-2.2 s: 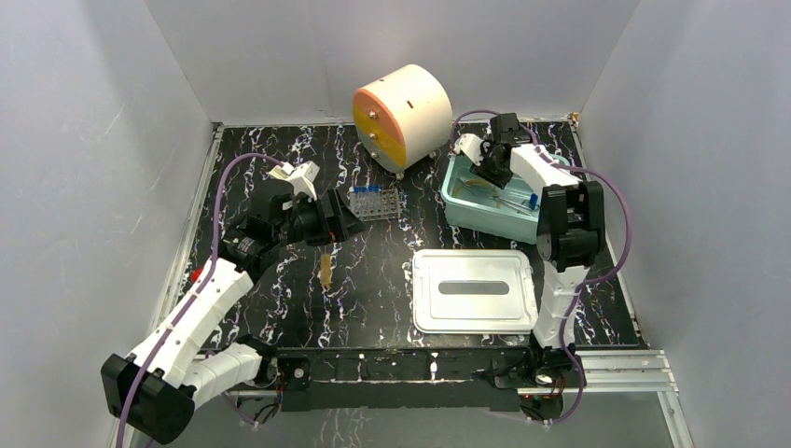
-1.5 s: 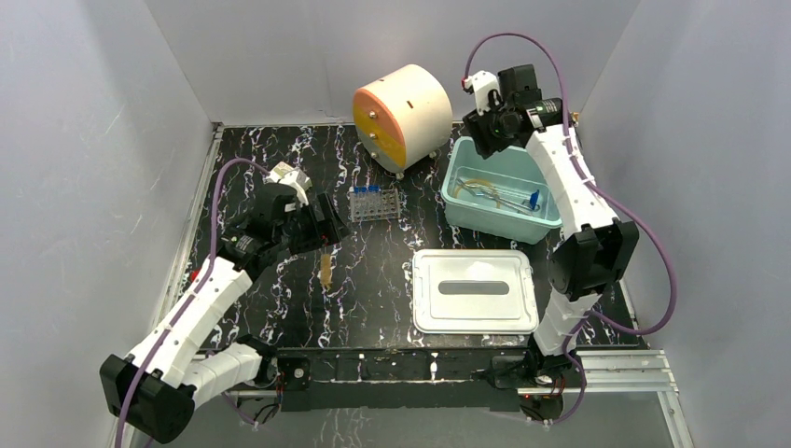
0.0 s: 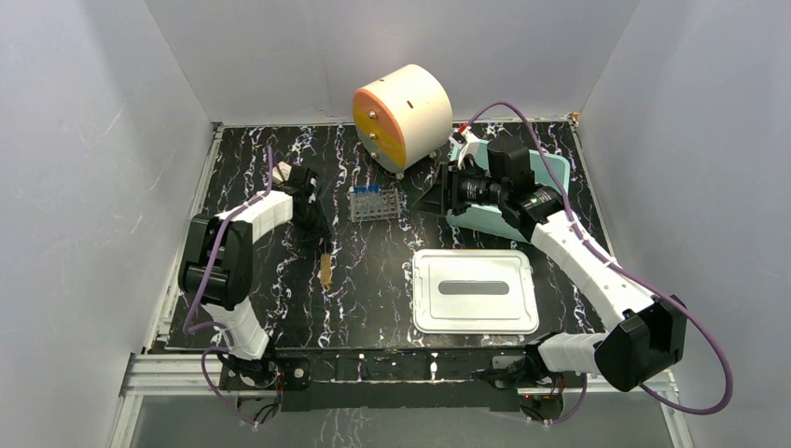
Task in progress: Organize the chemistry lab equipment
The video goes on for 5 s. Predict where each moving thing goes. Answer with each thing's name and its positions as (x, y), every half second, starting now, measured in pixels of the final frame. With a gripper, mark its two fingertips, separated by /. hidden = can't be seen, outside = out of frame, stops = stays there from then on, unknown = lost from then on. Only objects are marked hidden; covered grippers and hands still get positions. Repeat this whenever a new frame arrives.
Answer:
test tube brush with tan bristles: (325, 260) (329, 260) (335, 252) (353, 237) (361, 228) (376, 215) (395, 199) (485, 156) (527, 173) (520, 191) (517, 197)
robot's left gripper: (322, 246)/(329, 243) (329, 244)/(330, 244) (334, 236)/(334, 236) (354, 200)/(354, 200) (360, 191)/(360, 191) (360, 190)/(360, 190) (336, 186)/(352, 180) (324, 204)/(343, 196) (323, 226)/(343, 216) (331, 240)/(350, 228) (330, 229)/(350, 218)
robot's right gripper: (412, 206)/(422, 203) (411, 206)/(421, 203) (411, 208)/(422, 205) (388, 210)/(401, 205) (358, 200)/(367, 198) (354, 200)/(354, 200) (381, 178)/(381, 178) (480, 139)/(480, 139) (510, 161)/(510, 161) (508, 188)/(508, 188) (502, 192)/(502, 191)

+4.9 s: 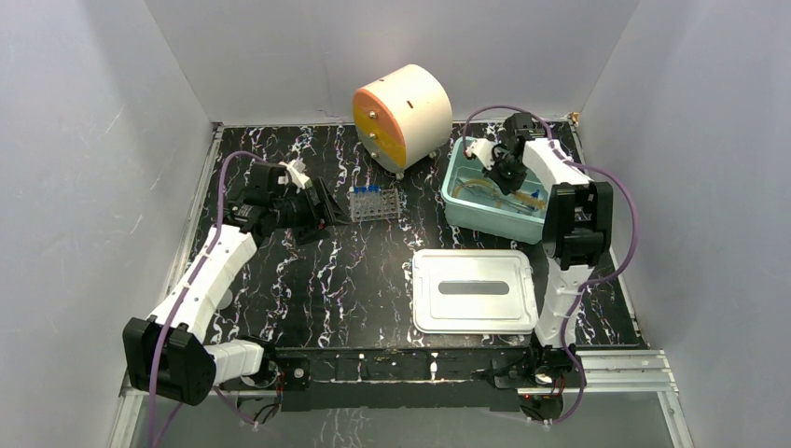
wash bottle with red cap: (214, 290) (214, 290) (214, 290) (214, 290) (214, 290) (213, 290) (212, 290) (215, 286) (243, 274) (301, 265) (320, 267)
robot's left gripper: (332, 233)/(351, 222) (326, 229)/(347, 218) (326, 230)/(347, 219) (305, 224)/(332, 213) (206, 232)/(245, 214) (188, 275)/(219, 251) (189, 292)/(215, 264) (194, 287)/(215, 262) (223, 268)/(246, 247) (301, 253)/(329, 245) (319, 250)/(350, 252)
robot's right gripper: (504, 192)/(504, 192) (497, 189)/(502, 182) (492, 162)/(499, 155) (480, 140)/(486, 139) (439, 167)/(447, 166) (434, 169)/(442, 168) (434, 171)/(443, 170) (434, 174)/(443, 173) (430, 178)/(440, 177) (424, 184)/(434, 183) (427, 187)/(436, 186)

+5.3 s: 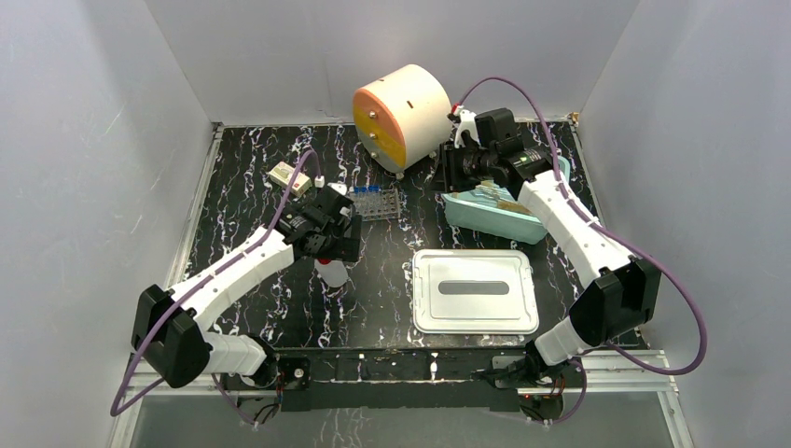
wash bottle with red cap: (331, 269) (332, 268) (332, 267) (332, 267) (332, 267) (332, 265) (346, 233) (416, 189) (489, 174) (478, 179) (469, 181)
robot's left gripper: (317, 250)/(352, 255) (321, 225)/(358, 229) (238, 221)/(273, 202) (237, 248)/(265, 223) (248, 253)/(273, 227) (252, 252)/(276, 226) (274, 246)/(295, 222) (291, 237)/(309, 216) stops
robot's right gripper: (429, 187)/(439, 185) (400, 197)/(416, 188) (356, 237)/(372, 224) (322, 261)/(341, 243) (323, 266)/(337, 252) (325, 261)/(336, 250) (330, 235)/(341, 223) (446, 148)/(462, 141) (484, 171)/(498, 168) (464, 184)/(477, 181) (460, 180)/(472, 175)

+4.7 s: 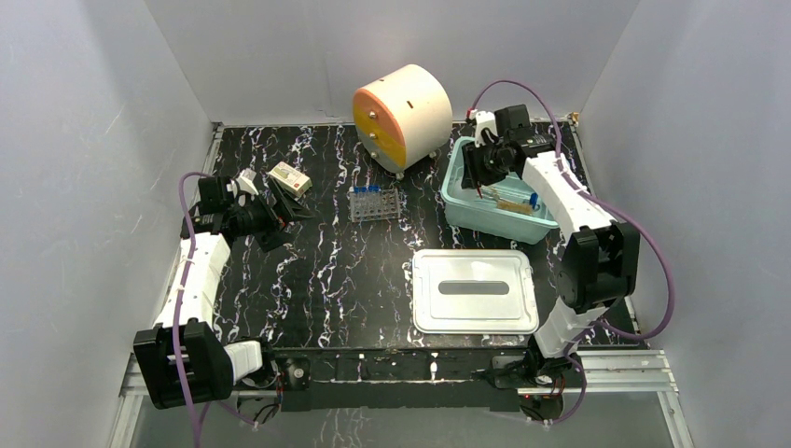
wash bottle with red cap: (472, 182) (468, 183) (466, 189) (465, 192) stops
robot's left gripper: (295, 236)/(314, 216) (295, 236)/(314, 216) (295, 236)/(314, 216) (296, 237)/(315, 217) (296, 237)/(315, 217) (297, 237)/(316, 218) (298, 237)/(317, 218) (315, 242)/(336, 226) (366, 264)/(388, 256) (401, 276)/(419, 274) (411, 270)/(425, 270)
robot's right gripper: (463, 185)/(475, 181) (459, 189)/(471, 184) (462, 193)/(475, 187) (456, 194)/(475, 186) (454, 176)/(477, 168) (455, 178)/(473, 171) (459, 187)/(470, 184) (460, 185)/(481, 181) (479, 228)/(501, 230) (482, 245)/(504, 251) (480, 245)/(501, 251)

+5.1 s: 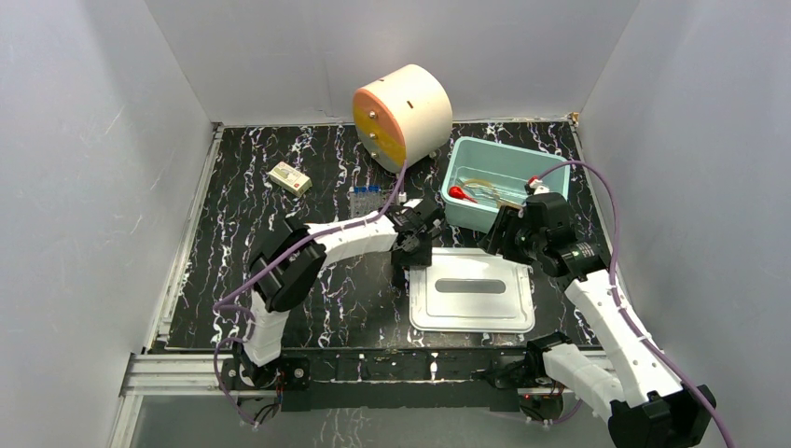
white bin lid: (471, 290) (472, 290) (456, 294) (438, 297) (414, 293) (408, 290) (409, 279) (422, 240) (436, 200) (452, 166) (481, 154)
robot's left gripper: (409, 265)/(424, 266) (407, 258)/(424, 259) (412, 254)/(417, 254) (374, 264)/(379, 264) (355, 266)/(360, 265) (346, 268)/(351, 268) (345, 260)/(349, 259) (341, 252)/(348, 250) (316, 227)/(341, 216) (316, 221)/(340, 208) (328, 225)/(350, 211)
robot's right gripper: (481, 243)/(501, 249) (480, 245)/(500, 251) (479, 243)/(499, 249) (469, 250)/(491, 255) (459, 264)/(481, 268) (454, 271)/(476, 275) (443, 272)/(458, 276) (439, 250)/(442, 251) (440, 201)/(443, 202) (491, 158)/(493, 160) (526, 151)/(528, 154)

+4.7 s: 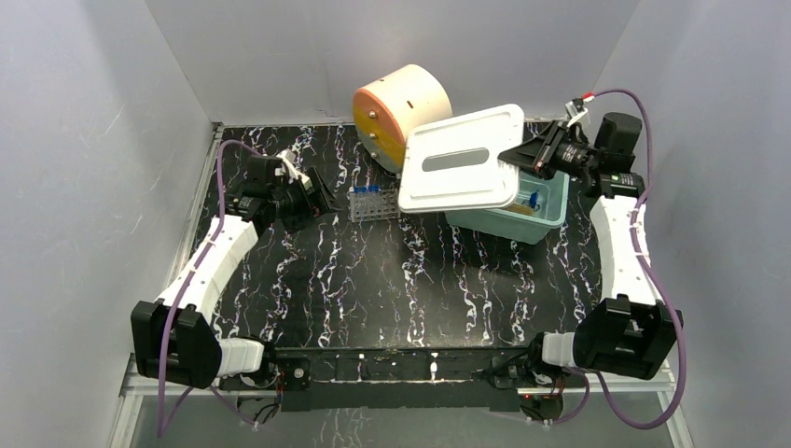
white bin lid: (461, 160) (487, 158) (501, 169) (504, 174) (507, 178) (510, 180) (514, 182) stops
robot's left gripper: (318, 221)/(342, 208) (333, 224)/(354, 211) (379, 182)/(400, 172) (403, 179)/(426, 171) (420, 174)/(443, 168) (434, 183)/(453, 180) (437, 185)/(455, 183) (446, 189)/(463, 188) (442, 184)/(461, 184) stops
robot's right gripper: (501, 154)/(502, 156) (534, 153)/(535, 156) (548, 169)/(549, 173) (550, 179)/(552, 184) (556, 186)/(562, 195) (558, 192)/(570, 201) (562, 194)/(578, 202) (575, 199)/(595, 207) (571, 191)/(588, 197) (569, 187)/(582, 191) (566, 183)/(579, 186)

